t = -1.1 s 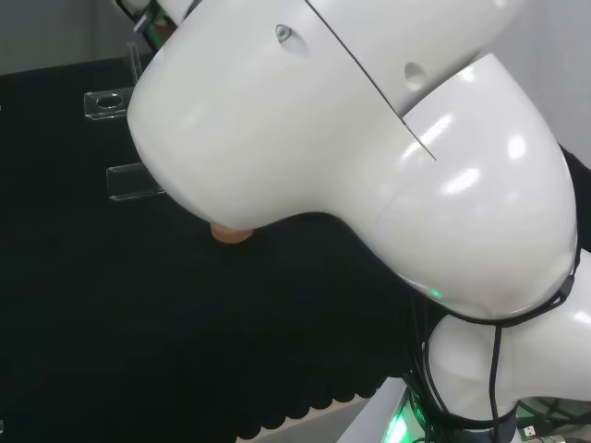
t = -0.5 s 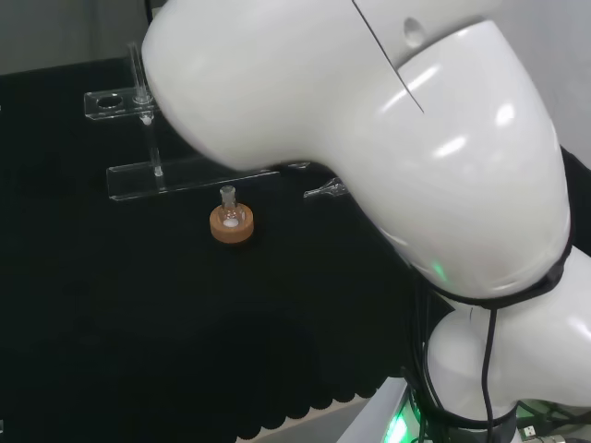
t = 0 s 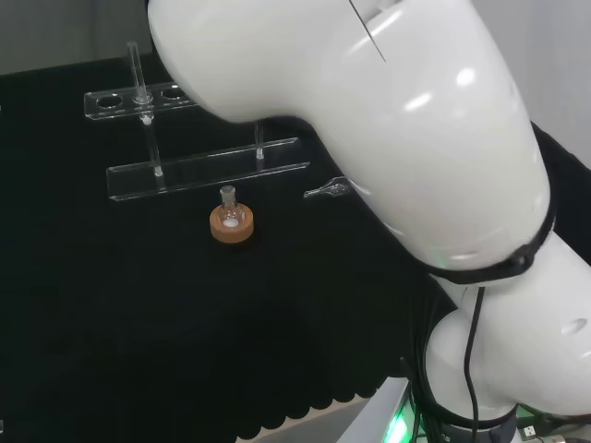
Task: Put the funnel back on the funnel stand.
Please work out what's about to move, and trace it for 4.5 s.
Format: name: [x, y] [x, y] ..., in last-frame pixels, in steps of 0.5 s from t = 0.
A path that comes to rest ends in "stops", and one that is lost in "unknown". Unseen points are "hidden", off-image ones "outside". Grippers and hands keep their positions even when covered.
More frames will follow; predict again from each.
robot's hand: [276, 72] [285, 47] [273, 37] [276, 28] [279, 31] [287, 29] [292, 32] [292, 41] [297, 41] [284, 32]

